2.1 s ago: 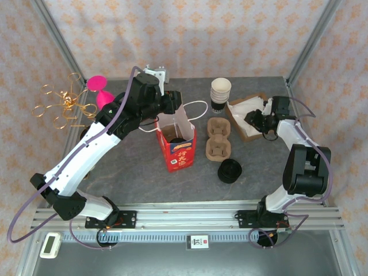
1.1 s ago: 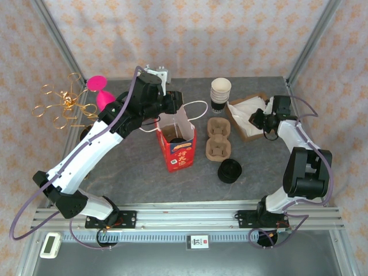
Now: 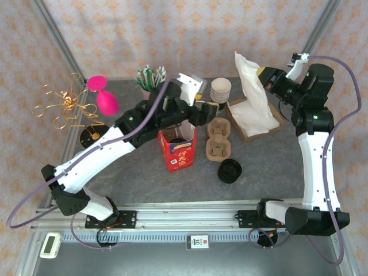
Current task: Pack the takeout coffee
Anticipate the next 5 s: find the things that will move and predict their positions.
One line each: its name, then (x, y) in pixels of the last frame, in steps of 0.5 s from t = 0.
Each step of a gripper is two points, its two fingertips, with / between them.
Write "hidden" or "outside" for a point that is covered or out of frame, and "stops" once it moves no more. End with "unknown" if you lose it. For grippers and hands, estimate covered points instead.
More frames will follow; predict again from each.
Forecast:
white paper napkin: (253, 90) (240, 83) (235, 83) (233, 85) (230, 87) (224, 91) (221, 92) (214, 89) (204, 91) (196, 99) (193, 105)
robot's left gripper: (200, 95)/(215, 104) (212, 89)/(232, 102) (213, 81)/(231, 95) (222, 77)/(238, 92) (221, 77)/(235, 90) (173, 67)/(194, 87) (195, 57)/(211, 82) (205, 77)/(206, 78) (197, 75)/(197, 75) (190, 83)/(190, 83) (194, 87)/(194, 88)
robot's right gripper: (259, 71)/(259, 71) (250, 65)/(250, 65) (241, 68)/(241, 68) (236, 71)/(236, 71) (235, 73)/(235, 73) (235, 71)/(235, 71) (221, 79)/(221, 79) (219, 79)/(219, 79) (233, 73)/(240, 68) (208, 92)/(218, 79) (196, 107)/(203, 88)

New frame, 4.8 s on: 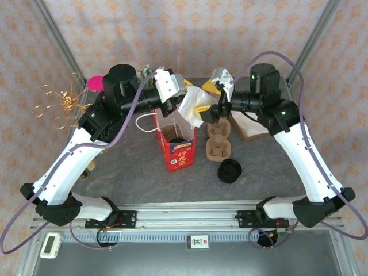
white paper napkin: (194, 105) (193, 106) (192, 105) (177, 97) (169, 98) (168, 109) (174, 119) (177, 123) stops
robot's left gripper: (193, 87)/(193, 87) (194, 88)/(194, 88) (183, 73)/(193, 92) (124, 79)/(146, 82) (136, 115)/(151, 112) (143, 117)/(154, 112) (143, 116)/(153, 112) (144, 115)/(155, 111) (152, 106)/(166, 103) (168, 108)/(183, 108) (170, 103)/(186, 104)
robot's right gripper: (196, 109)/(203, 89) (195, 104)/(197, 93) (193, 97)/(193, 97) (185, 90)/(185, 90) (176, 100)/(176, 100) (173, 103)/(175, 103) (167, 105)/(178, 101) (170, 93)/(181, 92) (241, 91)/(257, 97) (235, 117)/(249, 120) (238, 120)/(245, 120)

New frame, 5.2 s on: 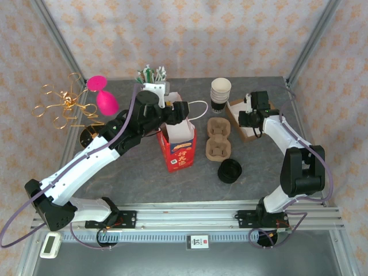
white paper napkin: (254, 116) (252, 103) (247, 86) (234, 76) (223, 86) (216, 93) (209, 90) (190, 83) (175, 98) (175, 113) (175, 122)
robot's left gripper: (170, 103)/(186, 104) (167, 96)/(184, 97) (191, 92)/(210, 99) (200, 81)/(220, 98) (190, 72)/(207, 93) (202, 73)/(213, 94) (209, 92)/(209, 92) (184, 79)/(184, 79) (175, 100)/(176, 100) (172, 110)/(173, 110) (160, 102)/(170, 99)
robot's right gripper: (242, 120)/(244, 120) (249, 106)/(249, 106) (257, 76)/(257, 76) (249, 62)/(249, 62) (233, 74)/(233, 74) (226, 83)/(226, 83) (226, 85)/(226, 85) (233, 71)/(243, 69) (230, 86)/(243, 90) (227, 91)/(240, 95) (227, 89)/(240, 94)

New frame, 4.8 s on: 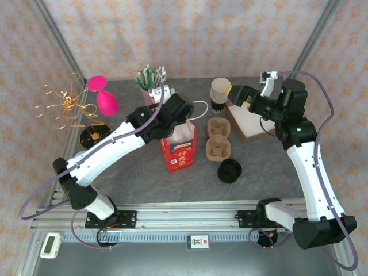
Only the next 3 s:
robot's left gripper: (165, 111)/(175, 109) (160, 98)/(171, 95) (154, 103)/(163, 101) (168, 108)/(169, 108) (169, 116)/(172, 116) (154, 96)/(168, 93) (93, 144)/(114, 131)
robot's right gripper: (228, 90)/(240, 95) (227, 89)/(240, 94) (227, 90)/(239, 95) (226, 91)/(239, 97) (226, 93)/(238, 98) (233, 89)/(250, 95) (258, 121)/(276, 131)

